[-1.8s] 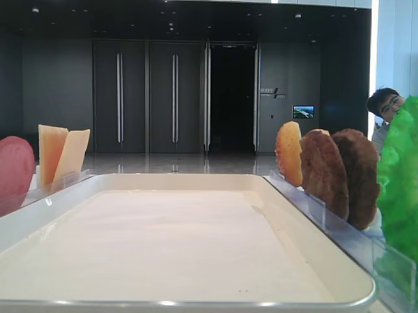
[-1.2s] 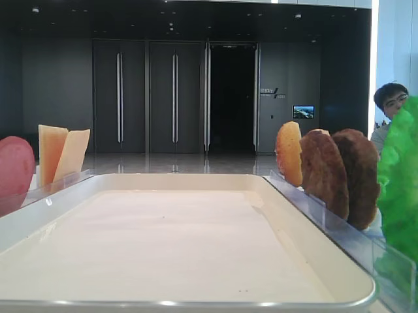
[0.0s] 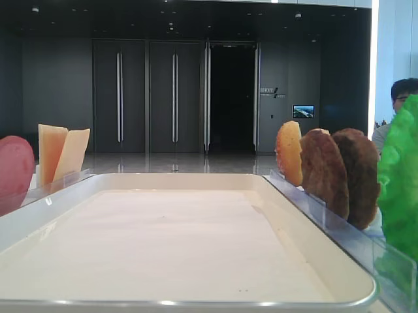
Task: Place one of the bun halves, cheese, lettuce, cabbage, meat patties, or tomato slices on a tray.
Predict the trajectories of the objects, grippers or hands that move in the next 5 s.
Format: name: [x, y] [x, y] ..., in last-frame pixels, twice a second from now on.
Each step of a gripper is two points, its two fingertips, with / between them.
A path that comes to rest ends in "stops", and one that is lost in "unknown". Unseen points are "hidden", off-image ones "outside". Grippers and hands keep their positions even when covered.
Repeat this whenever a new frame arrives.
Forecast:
robot's left gripper: outside outside outside outside outside outside outside outside outside outside [63, 0]/outside

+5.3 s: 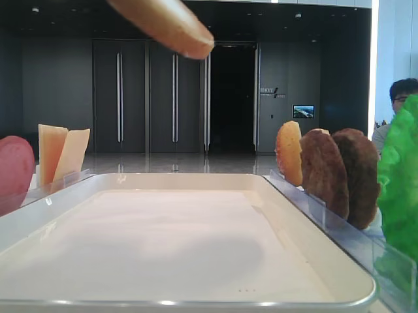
toasted bun half: [154, 10] [216, 62] [208, 132] [191, 173] [188, 198] [183, 204] [176, 216] [162, 243] [161, 246] stops
robot's left gripper: outside [204, 36]/[210, 14] [194, 123]/[202, 107] [180, 161]/[190, 146] [178, 188]/[188, 173] [175, 191]/[185, 176] [165, 204]/[191, 168] [120, 211]/[159, 172] [76, 164]/[118, 128] [2, 32]/[40, 1] outside

